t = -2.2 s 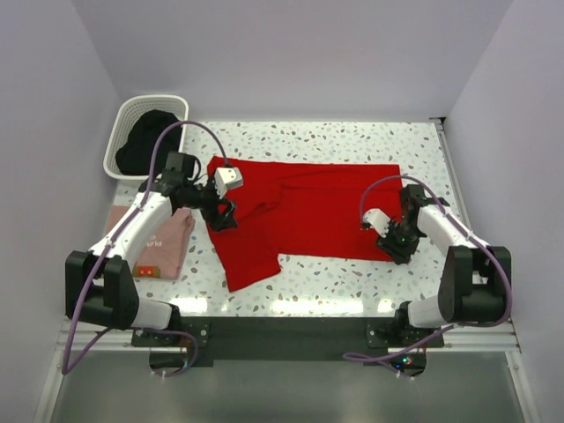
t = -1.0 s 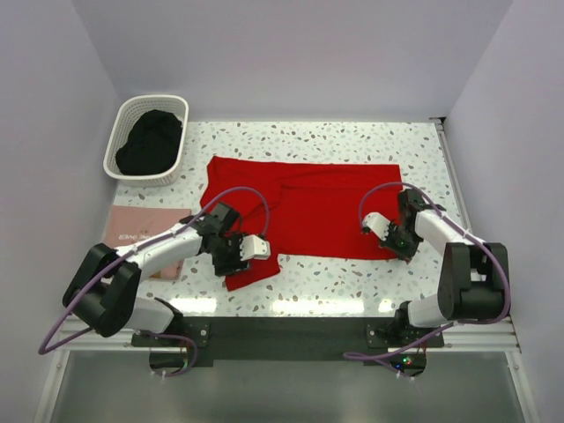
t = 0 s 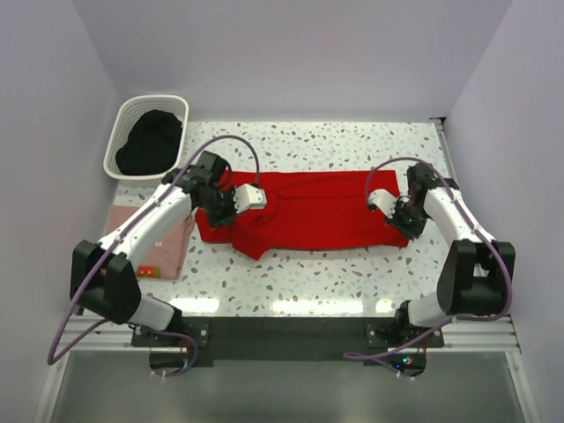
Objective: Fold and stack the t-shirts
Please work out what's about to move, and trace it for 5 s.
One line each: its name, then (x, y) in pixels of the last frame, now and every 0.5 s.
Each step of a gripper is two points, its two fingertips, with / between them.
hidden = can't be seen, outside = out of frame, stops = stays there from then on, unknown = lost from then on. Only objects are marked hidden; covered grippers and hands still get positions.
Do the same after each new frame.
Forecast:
robot's left gripper: (230, 224)/(230, 224) (234, 196)/(234, 196) (234, 189)/(234, 189) (233, 190)/(233, 190) (233, 191)/(233, 191) (232, 190)/(232, 190) (231, 185)/(232, 188) (214, 185)/(219, 190) (215, 215)/(220, 218) (239, 196)/(249, 207) (255, 209)/(262, 217)
robot's right gripper: (406, 237)/(406, 237) (403, 220)/(403, 220) (401, 216)/(401, 216) (401, 212)/(401, 212) (400, 212)/(400, 212) (399, 210)/(400, 210) (400, 208)/(403, 203) (397, 208)/(401, 203) (390, 228)/(394, 225) (387, 220)/(392, 217) (386, 220)/(391, 217)

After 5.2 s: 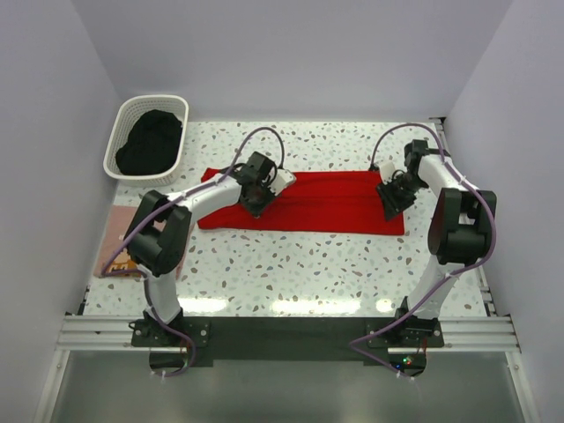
robot's left gripper: (258, 210)/(260, 213) (272, 195)/(272, 195) (275, 194)/(275, 194) (273, 179)/(274, 180) (251, 176)/(260, 182) (252, 190)/(260, 197) (255, 196)/(258, 199) (263, 185)/(263, 185) (259, 180)/(262, 182) (244, 172)/(248, 175) (243, 195)/(247, 197)

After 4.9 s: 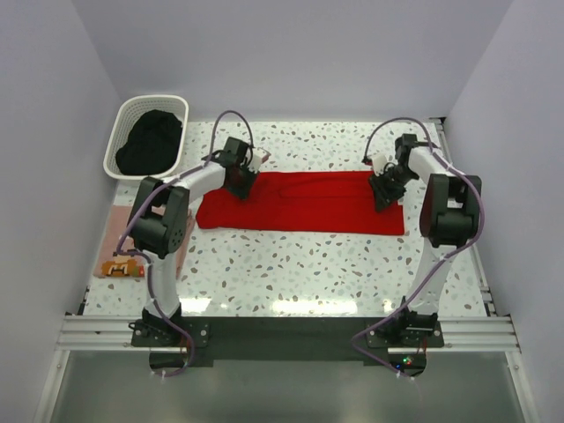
red t-shirt: (300, 202) (306, 208) (309, 210) (309, 212) (282, 217) stops
robot's left gripper: (244, 194)/(247, 196) (253, 168)/(257, 170) (256, 147)/(261, 150) (257, 186)/(262, 188) (273, 165)/(279, 168) (250, 169)/(259, 176) (261, 248)/(260, 263) (273, 292)/(266, 303) (277, 294)/(272, 303) (280, 297)/(277, 302) (278, 297)/(278, 297)
robot's right gripper: (377, 211)/(382, 208) (363, 251)/(367, 247) (363, 229)/(367, 226) (356, 243)/(358, 240) (296, 279)/(298, 273) (312, 221)/(316, 217) (309, 188)/(316, 183) stops

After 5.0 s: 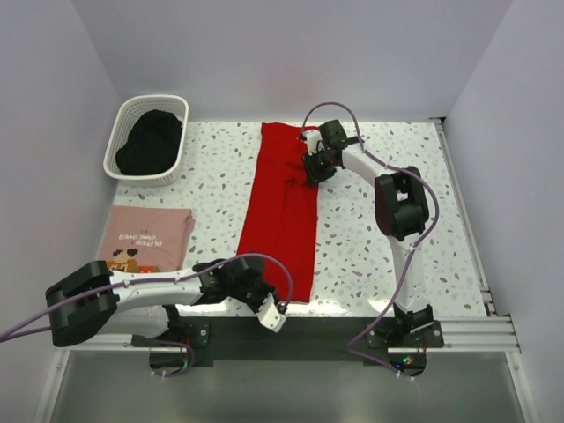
red t-shirt: (282, 217) (281, 216) (283, 213) (288, 203) (288, 203) (288, 203) (288, 203) (288, 203) (288, 206) (286, 212) (286, 194)
robot's left gripper: (278, 297)/(278, 297) (275, 302)/(275, 302) (273, 301)/(269, 308) (274, 247)/(274, 256) (263, 260)/(261, 272) (277, 276)/(272, 288) (255, 272)/(249, 284) (260, 273)/(255, 283) (260, 279)/(260, 279) (266, 287)/(266, 287) (263, 232)/(263, 232)
robot's right gripper: (309, 185)/(314, 182) (309, 184)/(314, 181) (309, 183)/(314, 180) (309, 169)/(316, 164) (322, 184)/(329, 173) (335, 249)/(339, 241) (333, 278)/(326, 261) (326, 280)/(320, 271) (321, 273)/(321, 272) (322, 278)/(322, 277) (319, 224)/(319, 223)

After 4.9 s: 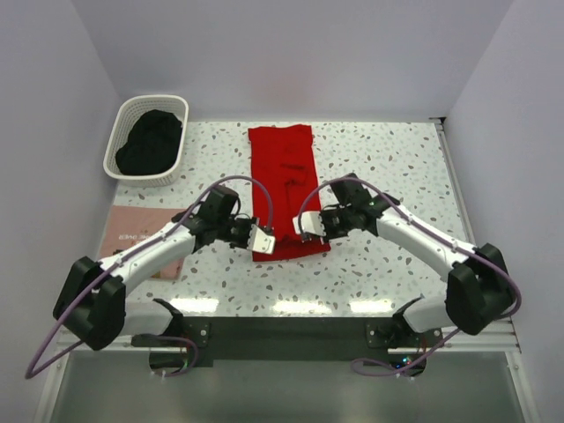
red t-shirt: (286, 196) (286, 185) (285, 180) (285, 179) (285, 179) (285, 179) (285, 179) (286, 179) (287, 179) (288, 172) (293, 218)
robot's left gripper: (263, 239)/(263, 239) (265, 195)/(265, 195) (266, 185)/(266, 185) (264, 184)/(264, 184) (250, 167)/(252, 174) (264, 216)/(265, 224) (262, 226)/(262, 234) (262, 228)/(262, 229) (261, 229)/(261, 229) (260, 199)/(260, 200) (259, 266)/(259, 267)
robot's right gripper: (319, 232)/(319, 231) (316, 193)/(315, 192) (312, 183)/(312, 182) (311, 181)/(311, 179) (321, 175)/(323, 165) (317, 218)/(317, 211) (317, 226)/(316, 218) (319, 229)/(318, 218) (319, 225)/(319, 225) (321, 195)/(321, 194) (332, 260)/(332, 260)

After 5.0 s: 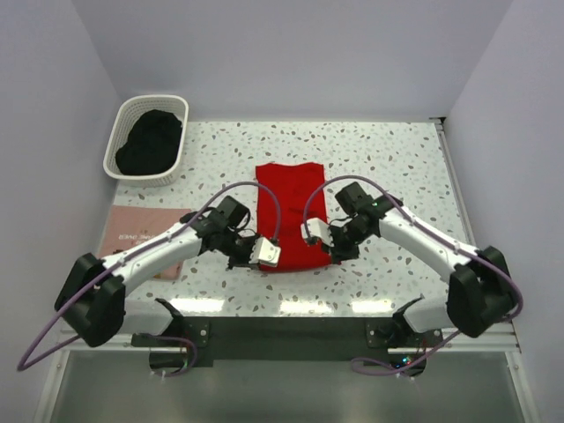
red t-shirt: (293, 219) (295, 216) (290, 235) (286, 254) (285, 259) (285, 259) (285, 259) (285, 262) (285, 255) stops
robot's left gripper: (259, 266)/(259, 267) (262, 209)/(262, 210) (263, 199)/(263, 200) (254, 241)/(254, 242) (266, 226)/(265, 236) (285, 239)/(284, 249) (286, 248)/(285, 254) (288, 247)/(288, 247) (290, 221)/(290, 221) (284, 216)/(284, 223) (264, 210)/(266, 222)
robot's right gripper: (332, 260)/(332, 260) (330, 214)/(330, 214) (320, 202)/(320, 201) (320, 252)/(320, 249) (308, 219)/(310, 217) (286, 231)/(287, 230) (286, 234)/(287, 234) (286, 240)/(287, 240) (287, 244)/(287, 244) (289, 241)/(290, 240) (302, 206)/(308, 200)

